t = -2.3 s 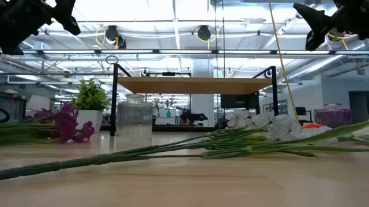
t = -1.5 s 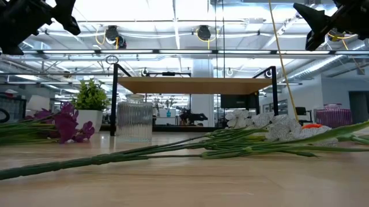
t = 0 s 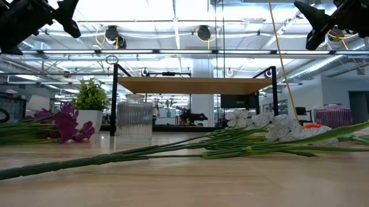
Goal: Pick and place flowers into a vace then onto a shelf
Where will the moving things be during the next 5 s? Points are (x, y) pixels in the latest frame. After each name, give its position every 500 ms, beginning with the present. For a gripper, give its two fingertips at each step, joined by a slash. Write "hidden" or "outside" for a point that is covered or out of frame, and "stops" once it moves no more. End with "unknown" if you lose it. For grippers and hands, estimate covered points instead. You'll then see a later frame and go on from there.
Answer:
robot's left gripper: outside (89, 1)/outside outside outside outside outside outside (44, 50)/(46, 48) (18, 57)/(19, 53) (84, 64)/(88, 50) (129, 90)/(131, 85)
robot's right gripper: outside/(297, 10) outside/(294, 9) outside outside outside outside outside outside outside outside outside

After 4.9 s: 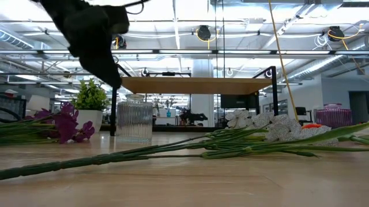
clear ribbed glass vase: (134, 119) (134, 119) (137, 119) (170, 55) (163, 55) (160, 60) (163, 69) stops
robot's left gripper: (122, 89)/(124, 85) (141, 99)/(142, 94) (141, 103)/(142, 99) (169, 42)/(173, 33) (164, 22)/(169, 17) (158, 50)/(164, 47) (162, 62)/(169, 59) (160, 61)/(170, 57) (165, 33)/(174, 27) (169, 5)/outside outside
robot's right gripper: outside outside outside outside outside outside outside outside outside outside (349, 67)/(339, 69)

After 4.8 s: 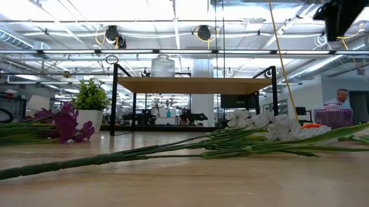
purple ribbed glass vase: (333, 120) (333, 120) (333, 120) (334, 120) (335, 120) (342, 120) (355, 112) (334, 71) hidden (218, 39) (231, 67)
robot's right gripper: (341, 36)/(332, 41) (351, 91)/(342, 89) (330, 95)/(324, 92) (335, 103)/(329, 100) (336, 104)/(330, 102) (339, 102)/(336, 101) (361, 91)/(358, 94) (336, 46)/(333, 55) outside (226, 25)/(227, 28) (236, 52)/(237, 53)

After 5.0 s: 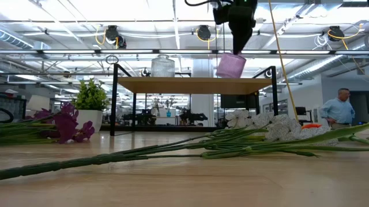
purple ribbed glass vase: (231, 67) (238, 68) (239, 68) stops
purple flower bunch: (42, 127) (42, 127) (42, 127) (42, 127) (42, 127) (42, 127) (42, 127) (39, 128) (51, 112) hidden hidden
robot's left gripper: outside outside outside outside outside outside (8, 101)/(26, 98) (12, 131)/(21, 131) (57, 72)/(57, 71) outside outside
robot's right gripper: (236, 52)/(237, 53) (243, 54)/(243, 55) (238, 53)/(237, 54) (236, 34)/(237, 36) outside outside/(242, 15) outside/(234, 3) outside/(236, 4) outside/(235, 4) outside/(237, 3) outside

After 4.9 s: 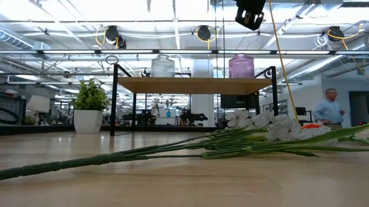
purple flower bunch: hidden (172, 6) (174, 12) (177, 19) (182, 26) (184, 30) (184, 30) hidden (184, 30) stops
robot's left gripper: outside outside outside (174, 11)/(174, 10) (171, 12)/(177, 10) outside outside (217, 69)/(226, 51) (216, 119)/(228, 112) (214, 135)/(217, 134) (218, 57)/(218, 57)
robot's right gripper: outside outside outside outside outside outside outside outside (316, 53)/(310, 69) (367, 117)/(365, 122) (358, 115)/(356, 122)

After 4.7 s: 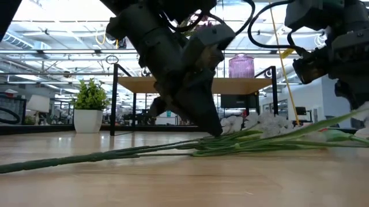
white flower bunch: (214, 144) (215, 143) (216, 141) (216, 141) hidden hidden hidden hidden hidden (142, 6) (151, 8)
robot's left gripper: (219, 130)/(220, 130) (203, 4)/(203, 4) (213, 85)/(223, 74) (211, 142)/(225, 138) (223, 75)/(223, 74) outside outside outside outside outside outside
robot's right gripper: (366, 118)/(364, 123) (350, 112)/(349, 121) (343, 108)/(342, 118) (340, 106)/(339, 117) (340, 106)/(339, 117) (340, 106)/(340, 117) (332, 101)/(331, 114) (318, 90)/(319, 106) stops

